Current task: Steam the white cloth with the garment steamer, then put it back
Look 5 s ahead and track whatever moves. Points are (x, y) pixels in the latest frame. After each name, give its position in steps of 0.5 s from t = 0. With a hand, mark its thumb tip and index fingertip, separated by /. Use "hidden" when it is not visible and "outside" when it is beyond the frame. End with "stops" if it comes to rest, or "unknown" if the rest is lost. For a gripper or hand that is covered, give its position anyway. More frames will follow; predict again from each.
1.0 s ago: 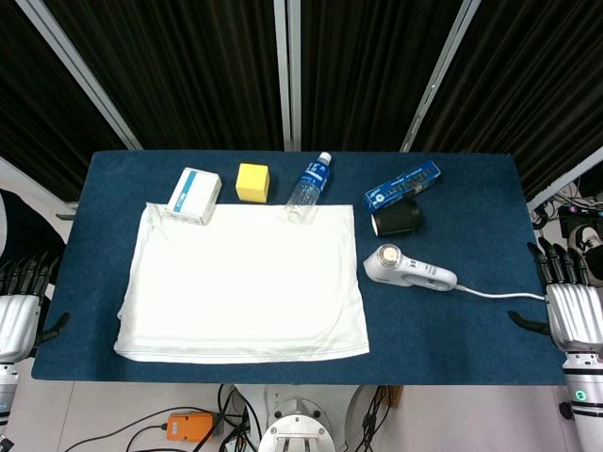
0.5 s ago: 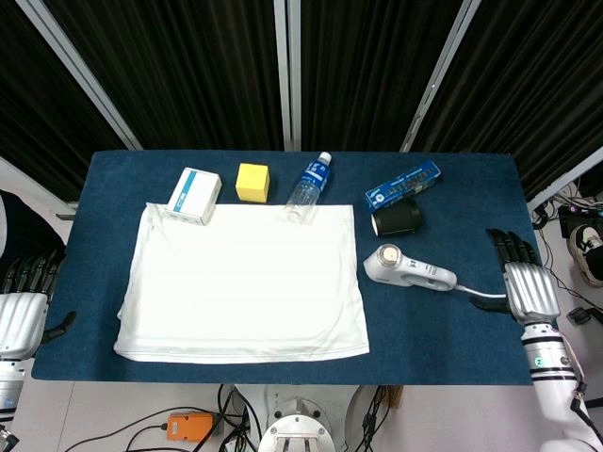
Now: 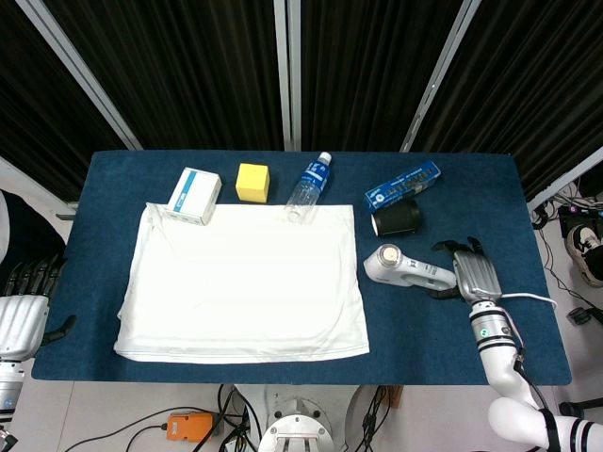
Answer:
white handheld garment steamer: (407, 269) (407, 269) (407, 269) (407, 269) (406, 271) (400, 274) (392, 268) (370, 263) (349, 263) (324, 277) (315, 298)
left robot hand: (74, 316)/(65, 259) (77, 317)/(70, 260) (79, 318)/(73, 262) (77, 320)/(71, 263) (76, 321)/(70, 264) (78, 320)/(72, 263) (97, 317)/(94, 263) (166, 313)/(175, 271) (206, 311)/(215, 279) (210, 314)/(219, 283) (209, 314)/(219, 283)
right robot hand: (428, 292)/(432, 249) (421, 291)/(426, 257) (415, 289)/(420, 260) (409, 292)/(417, 261) (404, 295)/(415, 262) (399, 290)/(409, 263) (393, 282)/(399, 257) (375, 276)/(377, 248) (353, 275)/(353, 248) (329, 287)/(326, 262) (323, 307)/(317, 282)

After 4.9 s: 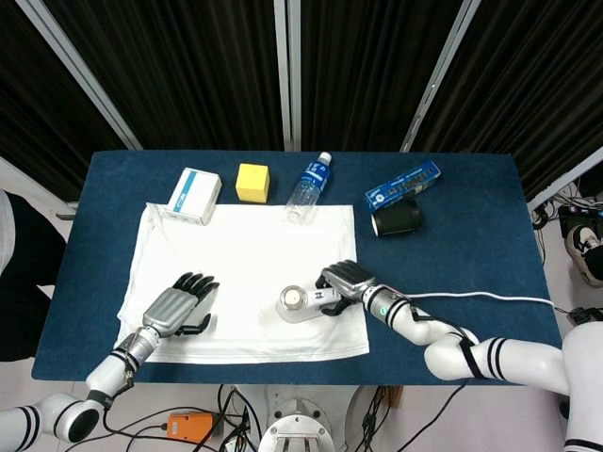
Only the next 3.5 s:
white handheld garment steamer: (315, 302) (318, 283) (322, 271) (328, 295) (352, 317) (398, 276) (410, 276) (410, 276)
left robot hand: (209, 315)/(219, 283) (210, 314)/(220, 283) (210, 314)/(220, 282) (211, 314)/(221, 283) (207, 309)/(215, 277) (172, 290)/(176, 255) (130, 284)/(127, 249) (107, 284)/(101, 249)
right robot hand: (322, 311)/(317, 285) (324, 293)/(321, 268) (326, 282)/(324, 257) (334, 304)/(330, 279) (357, 327)/(353, 301) (405, 292)/(406, 263) (424, 300)/(420, 256) (434, 299)/(428, 233)

